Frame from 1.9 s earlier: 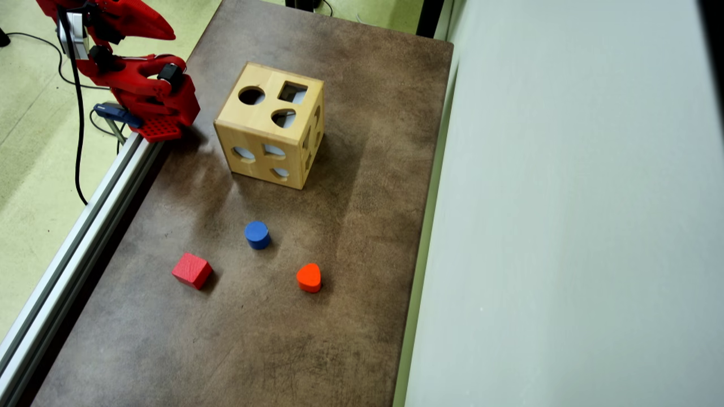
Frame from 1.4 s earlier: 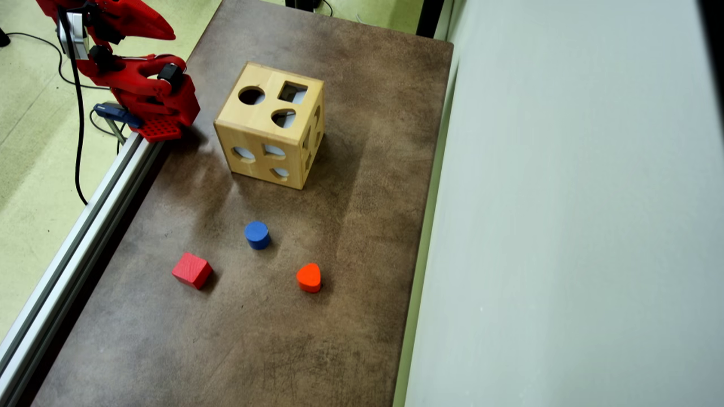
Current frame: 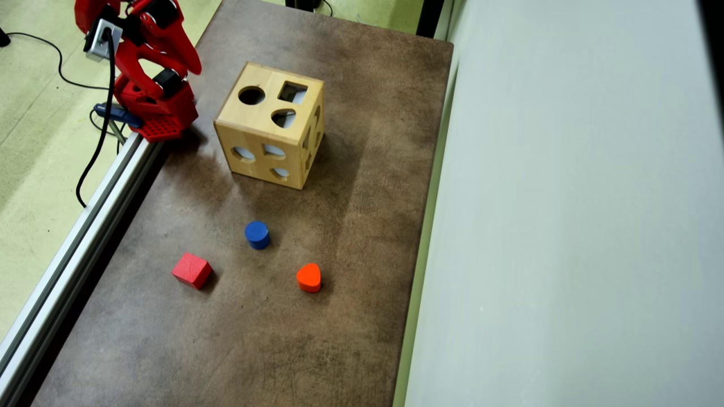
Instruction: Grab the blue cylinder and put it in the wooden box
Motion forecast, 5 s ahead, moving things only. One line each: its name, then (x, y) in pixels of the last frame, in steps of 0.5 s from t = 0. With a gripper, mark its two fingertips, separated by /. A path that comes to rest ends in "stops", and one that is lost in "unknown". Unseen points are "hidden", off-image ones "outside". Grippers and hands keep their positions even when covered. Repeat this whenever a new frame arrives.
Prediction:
gripper: (204, 77)/(204, 77) (221, 151)/(221, 151) (228, 167)/(227, 167) (231, 193)/(231, 192) (241, 211)/(232, 201) (245, 218)/(235, 209) (243, 221)/(225, 205) (240, 237)/(223, 220) (243, 236)/(226, 218) (249, 233)/(230, 216) (247, 230)/(228, 213)

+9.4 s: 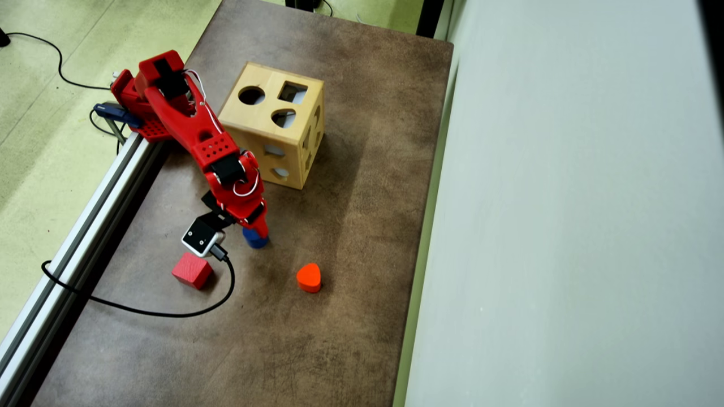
blue cylinder: (256, 234) (256, 234) (252, 232) (253, 232) (253, 232) (253, 232) (247, 219) (243, 199) (248, 158) (253, 128) (259, 98)
gripper: (245, 227)/(232, 215) (245, 226)/(232, 213) (244, 225)/(231, 213) (246, 228)/(233, 216) (246, 229)/(235, 218) (245, 229)/(234, 218) (246, 228)/(235, 217) (234, 199)/(222, 188) (248, 147)/(234, 142) (263, 110)/(247, 108) (265, 88)/(249, 89)

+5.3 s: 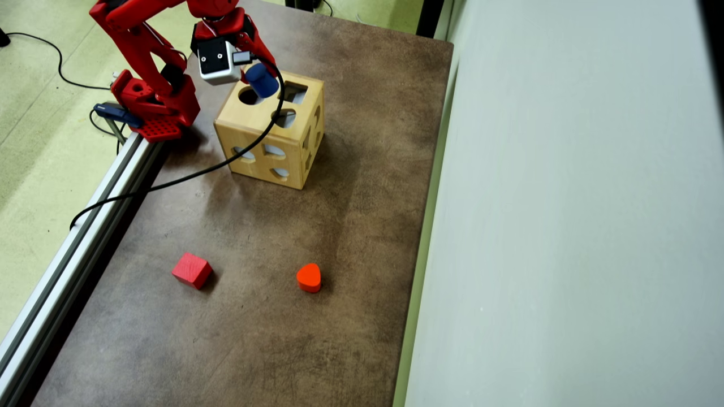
blue cylinder: (262, 80) (256, 81) (252, 82) (249, 83) (248, 86) (251, 91) (253, 94) hidden hidden hidden hidden
gripper: (254, 82)/(237, 84) (246, 81)/(229, 82) (245, 82)/(228, 83) (236, 81)/(220, 82) (237, 84)/(220, 85) (239, 90)/(222, 90) (245, 95)/(223, 94) (246, 70)/(223, 77) (219, 46)/(218, 46) (193, 28)/(193, 28) (175, 27)/(175, 27)

